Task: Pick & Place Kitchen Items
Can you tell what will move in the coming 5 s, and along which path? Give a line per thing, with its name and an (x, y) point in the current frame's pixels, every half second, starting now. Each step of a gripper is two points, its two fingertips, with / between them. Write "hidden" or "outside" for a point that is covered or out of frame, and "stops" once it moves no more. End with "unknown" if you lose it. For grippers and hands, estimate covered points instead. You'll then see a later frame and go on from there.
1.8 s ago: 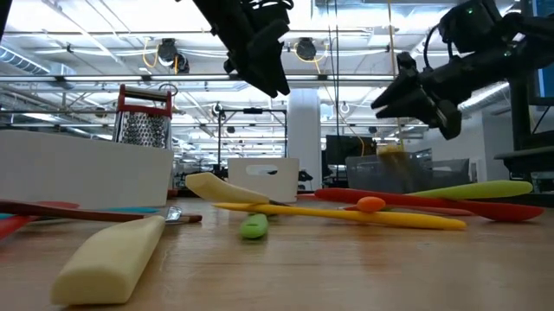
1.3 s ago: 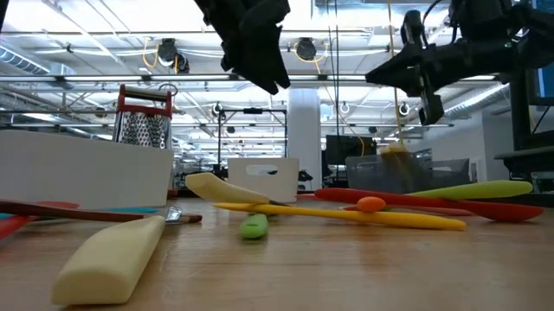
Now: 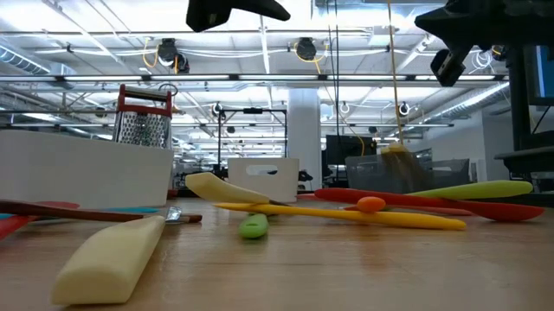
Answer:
cream-handled knife: (237, 193) (237, 193) (237, 193) (237, 193) (237, 193) (239, 193) (241, 193) (232, 194) (248, 140) (334, 33) hidden
robot's left gripper: (287, 19)/outside (287, 76)/(315, 39) (268, 134)/(301, 107) (241, 179)/(281, 156) (219, 195)/(260, 178) (210, 215)/(255, 199) (225, 212)/(238, 207) (217, 210)/(230, 206) (247, 149)/(259, 143) (345, 40)/(352, 29) (368, 13)/(373, 2)
robot's right gripper: (416, 20)/(416, 20) (435, 30)/(435, 30) (452, 33)/(452, 33) (455, 37)/(455, 37) (455, 36)/(455, 36) (455, 36)/(455, 36) (455, 36)/(455, 36) (455, 36)/(455, 36) (455, 37)/(455, 37) (455, 36)/(455, 37) (449, 21)/(449, 21)

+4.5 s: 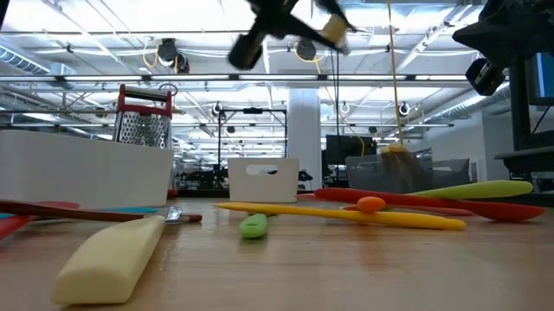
robot's left gripper: (345, 40)/(352, 29) (368, 13)/(373, 2) outside outside outside outside outside outside outside outside outside
robot's right gripper: (455, 36)/(455, 37) (449, 21)/(449, 21) (431, 10)/(421, 29) outside/(400, 15) outside outside outside outside outside outside outside

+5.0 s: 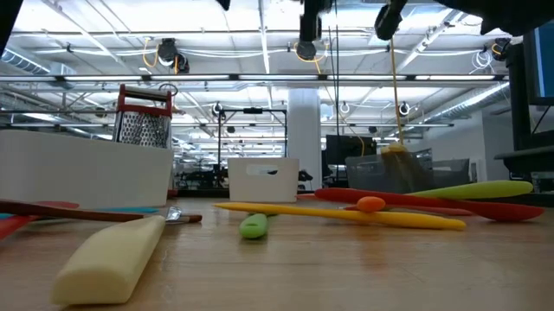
cream-handled knife: hidden (376, 10) (394, 69) (401, 90) (401, 94) (396, 108) (391, 120) (388, 124) (387, 131) (386, 137) (385, 141)
robot's left gripper: outside (366, 9)/outside (360, 24)/outside (352, 43)/(358, 16) stops
robot's right gripper: outside (368, 10)/(368, 15) (377, 69)/(378, 74) (392, 102)/(393, 105) (384, 87)/(385, 90) (379, 104)/(381, 107) (374, 116)/(375, 119) (373, 114)/(376, 121) (373, 115)/(376, 126) (372, 120)/(375, 128) (370, 108)/(374, 127)

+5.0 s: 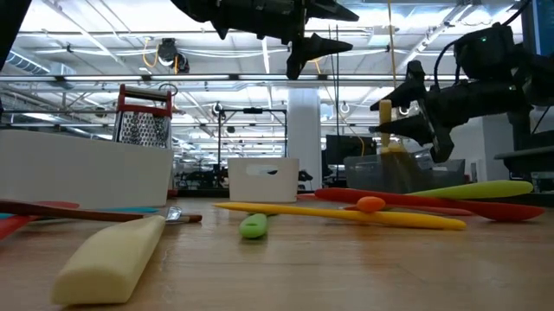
cream-handled knife: (385, 141) (378, 139) (381, 146) (406, 159) (426, 169) stops
robot's left gripper: (351, 44)/(356, 18) (351, 44)/(356, 17) (352, 41)/(357, 13) (359, 27)/outside (367, 7)/outside (348, 15)/outside (257, 77)/(294, 35) (226, 56)/(273, 7) (205, 73)/(255, 34) (211, 76)/(260, 38) (200, 69)/(251, 29)
robot's right gripper: (370, 108)/(374, 127) (364, 90)/(366, 109) (364, 92)/(368, 112) (368, 100)/(377, 121) (371, 53)/(370, 76) (386, 15)/(377, 42) (394, 5)/(382, 34) outside outside outside/(421, 19) (452, 18)/(441, 35)

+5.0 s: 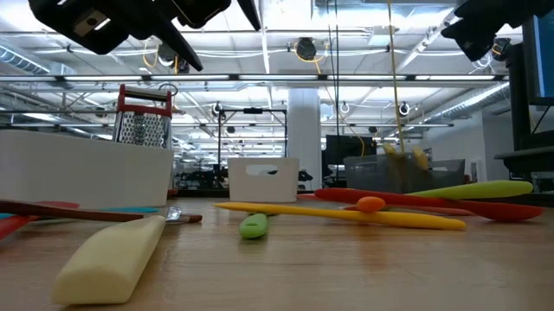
cream-handled knife: (119, 254) (119, 254) (119, 254) (126, 254) (134, 255) (142, 255) (106, 252) (99, 249) (119, 175) (259, 91) (369, 38)
dark brown wooden utensil: (91, 214) (91, 214) (91, 214) (91, 214) (91, 214) (91, 214) (80, 214) (77, 213) (65, 206) (59, 205) (56, 205)
robot's left gripper: (200, 69)/(251, 29) (196, 68)/(250, 27) (141, 147)/(228, 104) (117, 189)/(204, 155) (94, 271)/(189, 243) (56, 296)/(130, 281) (78, 291)/(97, 287) (100, 263)/(118, 259) (139, 177)/(154, 171) (261, 93)/(272, 85) (374, 39)/(380, 30)
robot's right gripper: (452, 18)/(441, 35) (453, 40)/(442, 58) (457, 38)/(445, 56) stops

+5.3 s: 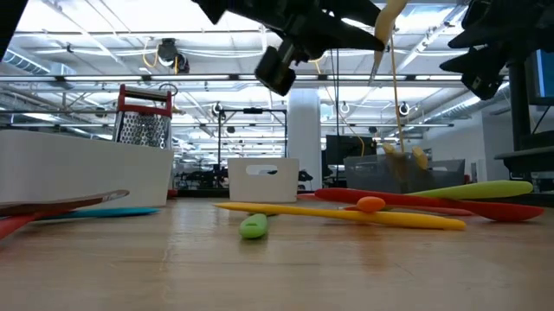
cream-handled knife: (383, 33) (379, 33) (373, 34) (370, 43) (370, 45) (369, 52) (368, 65) (361, 80) (365, 89) (370, 84) (377, 75)
robot's left gripper: (380, 36)/(385, 28) (376, 36)/(378, 29) (370, 39)/(371, 32) (368, 44)/(369, 37) (368, 47)/(369, 40) (367, 53)/(368, 47) (364, 65)/(366, 59) (358, 79)/(361, 73) (357, 82)/(361, 74) (350, 82)/(355, 65) (340, 67)/(344, 50)
robot's right gripper: (447, 49)/(440, 68) (418, 20)/(412, 43) (395, 23)/(391, 45) (388, 29)/(384, 55) (386, 29)/(382, 64) (365, 35)/(364, 75) (348, 56)/(354, 94) (345, 75)/(350, 95) (349, 88)/(351, 94) (353, 89)/(355, 94) (367, 60)/(368, 66)

